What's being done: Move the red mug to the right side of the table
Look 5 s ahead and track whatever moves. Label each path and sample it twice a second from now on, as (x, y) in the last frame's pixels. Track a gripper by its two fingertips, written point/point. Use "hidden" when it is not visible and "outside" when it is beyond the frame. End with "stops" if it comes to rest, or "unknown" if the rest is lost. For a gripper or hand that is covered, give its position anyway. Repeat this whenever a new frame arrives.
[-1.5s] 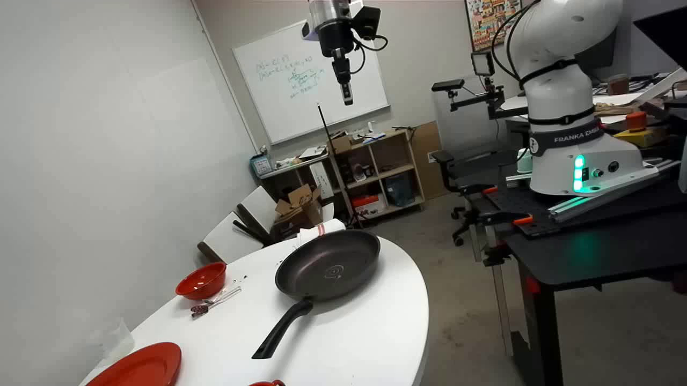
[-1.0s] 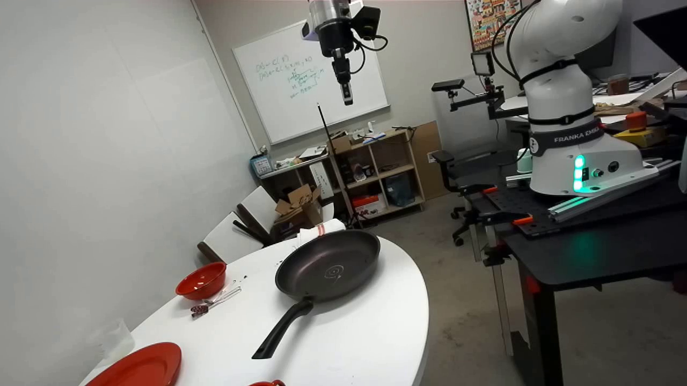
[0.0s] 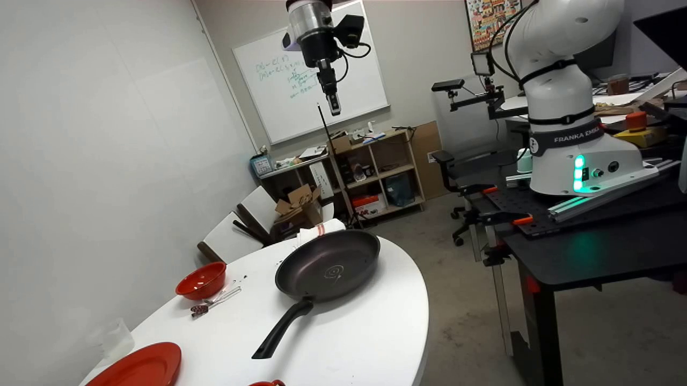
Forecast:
gripper: (335, 116)/(336, 114) (315, 141)/(319, 141) (301, 166)/(315, 169) (288, 189)/(315, 191) (286, 189)/(312, 192) (248, 220)/(278, 225) (202, 271)/(242, 275) (163, 323)/(204, 332) (175, 347)/(208, 358) (190, 366)/(220, 378) (201, 383)/outside

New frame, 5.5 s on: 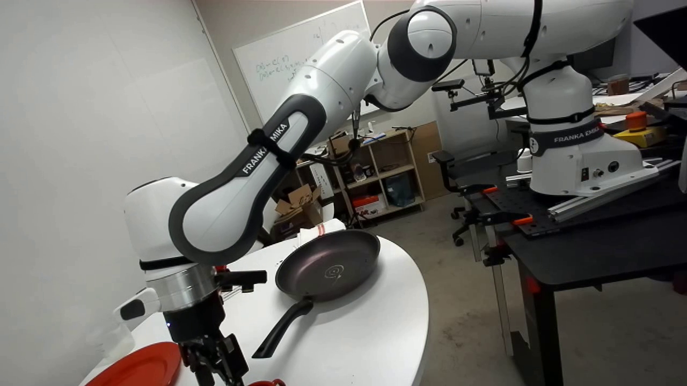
red mug: (267, 384) (267, 384) (263, 383) (257, 383) (246, 382) (189, 361) (153, 321) (156, 276) (160, 239) (178, 230) (207, 227)
gripper: (211, 385)/outside outside outside outside outside (174, 371)/(176, 372) (136, 299)/(137, 300) (149, 253)/(149, 253) (163, 233)/(162, 234) (180, 224)/(179, 224) (212, 224)/(211, 225)

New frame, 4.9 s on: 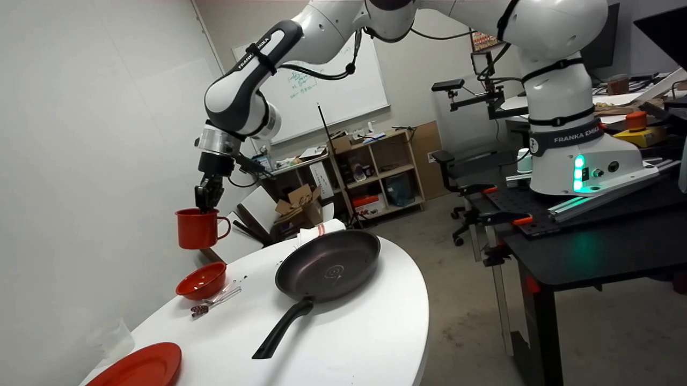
red mug: (199, 228) (230, 224) (249, 214) (256, 212) (262, 210) (264, 210) (263, 218) (266, 232) (272, 243) (272, 249) (269, 254)
gripper: (203, 224)/(202, 224) (235, 220)/(234, 220) (253, 211)/(252, 211) (255, 211)/(254, 211) (268, 205)/(267, 205) (272, 202)/(271, 203) (269, 210)/(268, 211) (274, 226)/(273, 226) (279, 234)/(278, 235) (280, 239)/(279, 240) (272, 245)/(272, 246)

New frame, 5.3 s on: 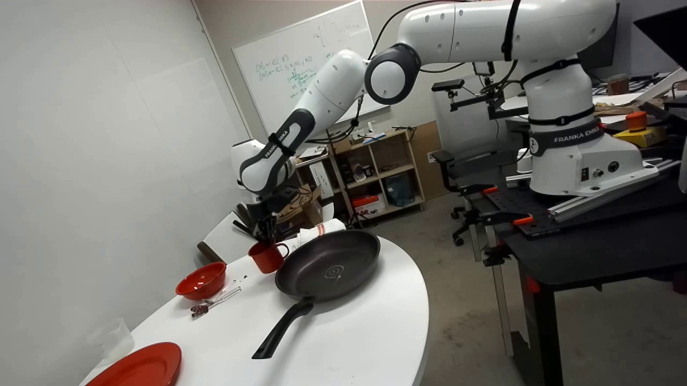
gripper: (272, 248)/(271, 248) (280, 250)/(279, 250) (282, 250)/(282, 251) (284, 248)/(280, 253) (284, 241)/(275, 254) (283, 237)/(272, 251) (271, 221)/(259, 234) (266, 208)/(253, 220) (275, 194)/(264, 206) (292, 182)/(283, 196) (315, 177)/(310, 192)

